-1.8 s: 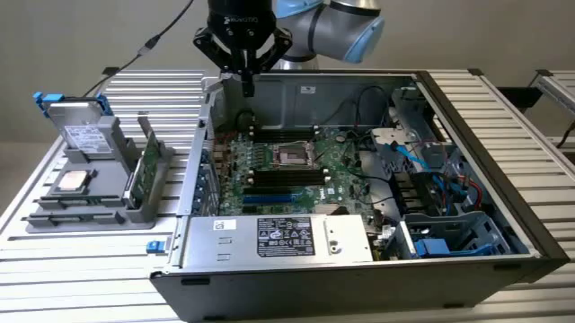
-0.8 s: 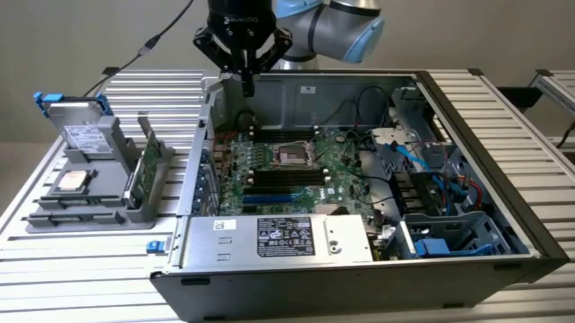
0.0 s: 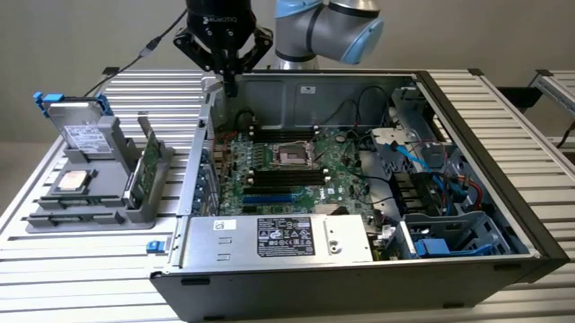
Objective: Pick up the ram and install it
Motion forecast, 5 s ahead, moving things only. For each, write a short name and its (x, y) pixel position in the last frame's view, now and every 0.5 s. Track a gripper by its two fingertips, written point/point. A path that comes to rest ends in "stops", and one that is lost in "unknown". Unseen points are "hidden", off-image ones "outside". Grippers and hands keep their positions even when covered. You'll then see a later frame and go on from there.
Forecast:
gripper: (233, 92)/(233, 92) (218, 92)/(218, 92) (203, 93)/(203, 93) (188, 93)/(187, 93) (172, 95)/(172, 95) (157, 96)/(157, 96) (142, 98)/(142, 98) (127, 101)/(126, 101) (111, 105)/(111, 105) (96, 108)/(96, 108) (84, 111)/(84, 111)

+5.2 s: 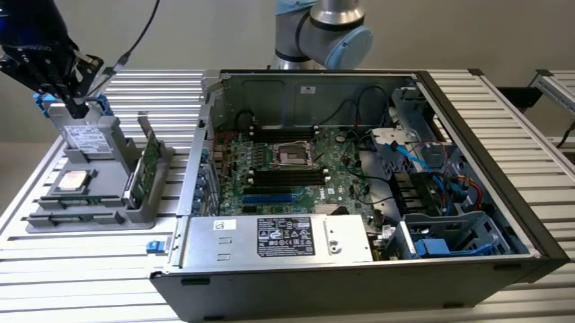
gripper: (81, 113)/(81, 113) (76, 115)/(76, 115) (71, 118)/(71, 118) (65, 124)/(65, 124) (60, 131)/(60, 131) (61, 136)/(61, 136) stops

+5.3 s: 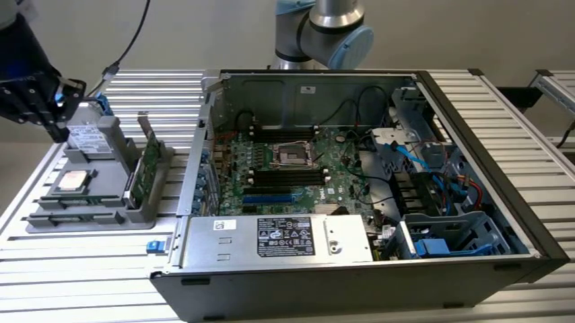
gripper: (62, 136)/(62, 136) (63, 136)/(62, 136) (62, 137)/(62, 137) (61, 139)/(61, 139) (60, 140)/(60, 141) (59, 142)/(59, 142) (57, 145)/(57, 145) (55, 147)/(55, 147) (52, 149)/(52, 149) (50, 152)/(50, 152) (51, 155)/(51, 155)

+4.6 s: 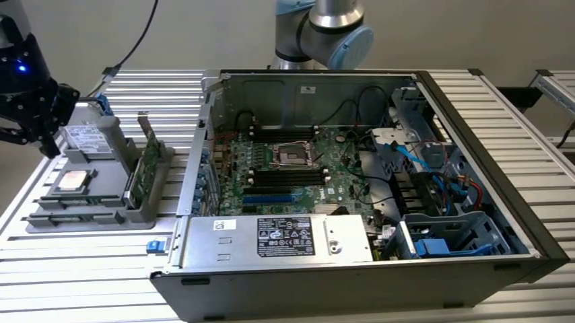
gripper: (50, 152)/(50, 152) (52, 155)/(52, 155) (54, 158)/(54, 158) (55, 160)/(55, 160) (57, 162)/(57, 162) (60, 164)/(60, 164) (64, 166)/(64, 166) (68, 165)/(68, 165) (70, 163)/(70, 163) (72, 160)/(72, 160) (73, 158)/(71, 162)

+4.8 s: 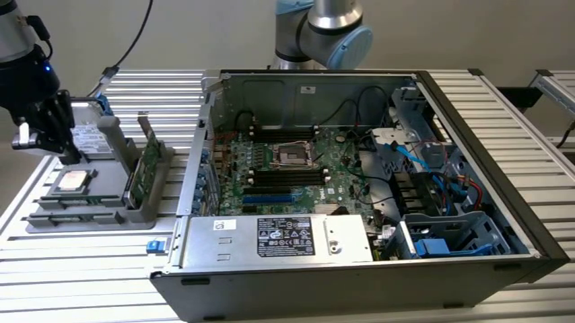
gripper: (72, 160)/(72, 160) (74, 155)/(70, 165) (75, 155)/(69, 169) (77, 158)/(71, 173) (79, 161)/(72, 176) (75, 165)/(68, 180) (70, 172)/(62, 187) (66, 182)/(59, 198) (69, 186)/(61, 202) (71, 190)/(63, 206) (73, 195)/(66, 211)

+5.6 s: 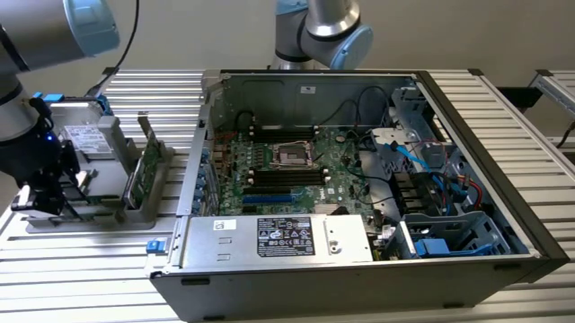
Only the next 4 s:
gripper: (77, 201)/(70, 217) (81, 204)/(75, 220) (85, 207)/(78, 223) (87, 210)/(81, 226) (87, 210)/(81, 226) (86, 211)/(81, 225) (84, 217)/(84, 219) stops

